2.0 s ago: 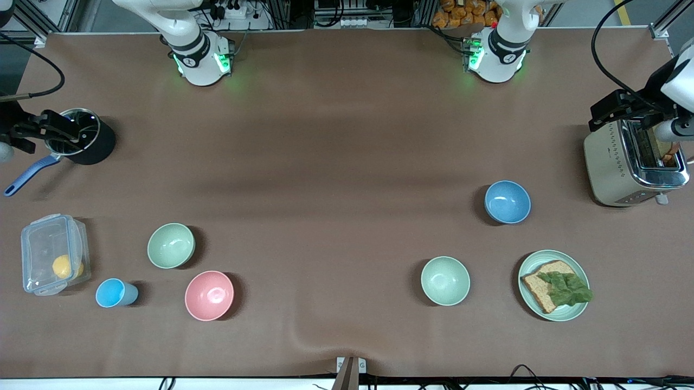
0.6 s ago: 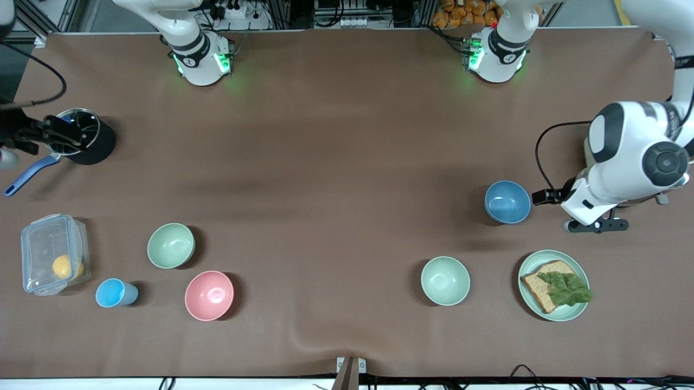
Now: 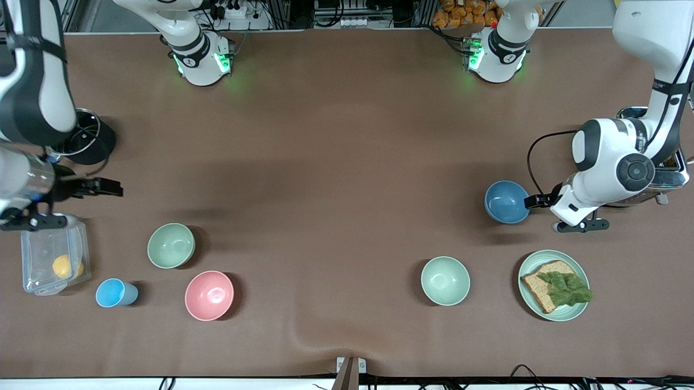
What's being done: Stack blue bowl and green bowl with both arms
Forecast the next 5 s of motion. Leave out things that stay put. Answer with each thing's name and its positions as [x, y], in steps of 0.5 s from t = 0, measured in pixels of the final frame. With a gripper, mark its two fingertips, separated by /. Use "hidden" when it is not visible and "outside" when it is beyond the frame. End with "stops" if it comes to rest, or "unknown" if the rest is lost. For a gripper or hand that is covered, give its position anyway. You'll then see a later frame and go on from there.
blue bowl: [507, 202] [507, 202] [508, 203] [508, 205] [504, 208] [499, 210] [489, 211] [476, 211] [459, 210] [419, 212] [379, 214]
green bowl: [170, 246] [170, 246] [170, 246] [170, 246] [186, 241] [205, 234] [243, 228] [302, 222] [351, 217] stops
robot's left gripper: [529, 207]/[559, 204] [522, 206]/[550, 204] [523, 206]/[542, 205] [527, 206]/[530, 205] [529, 208]/[531, 207] [526, 210]/[528, 210] [510, 210]/[511, 210] [501, 211]/[503, 211] [485, 208]/[486, 208] [450, 205]/[452, 205] [399, 207]/[400, 206]
robot's right gripper: [88, 196]/[123, 194] [123, 222]/[154, 220] [140, 237]/[168, 234] [147, 244]/[173, 240] [161, 244]/[172, 243] [175, 239]/[177, 239] [238, 232]/[240, 231] [310, 219]/[311, 219] [337, 209]/[339, 210] [318, 211]/[337, 221] [290, 211]/[307, 234]

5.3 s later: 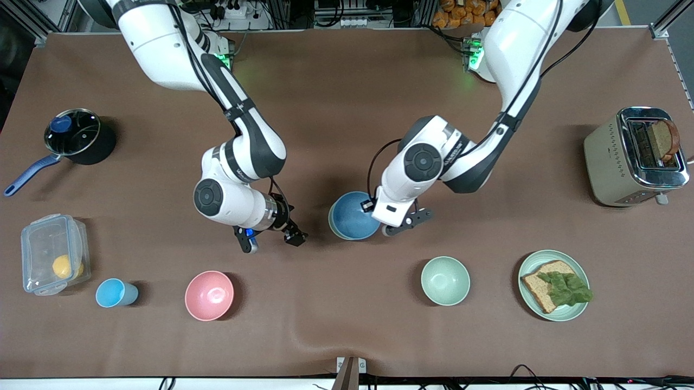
robot's left gripper: [376, 207]/[377, 207] [369, 205]/[370, 204] [368, 207]/[370, 206] [366, 209]/[368, 209] [363, 212]/[373, 208] [360, 225]/[387, 214] [433, 230]/[465, 214] [496, 214]/[532, 198] [547, 190]/[589, 182] [606, 158]/[652, 156] [607, 147]/[652, 146]
robot's right gripper: [294, 210]/[306, 235] [307, 213]/[316, 239] [311, 214]/[319, 240] [308, 217]/[316, 243] [303, 220]/[312, 246] [295, 221]/[306, 246] [241, 218]/[264, 237] [161, 203]/[193, 212] [77, 170]/[119, 164] [49, 159]/[94, 151] [45, 151]/[90, 147]

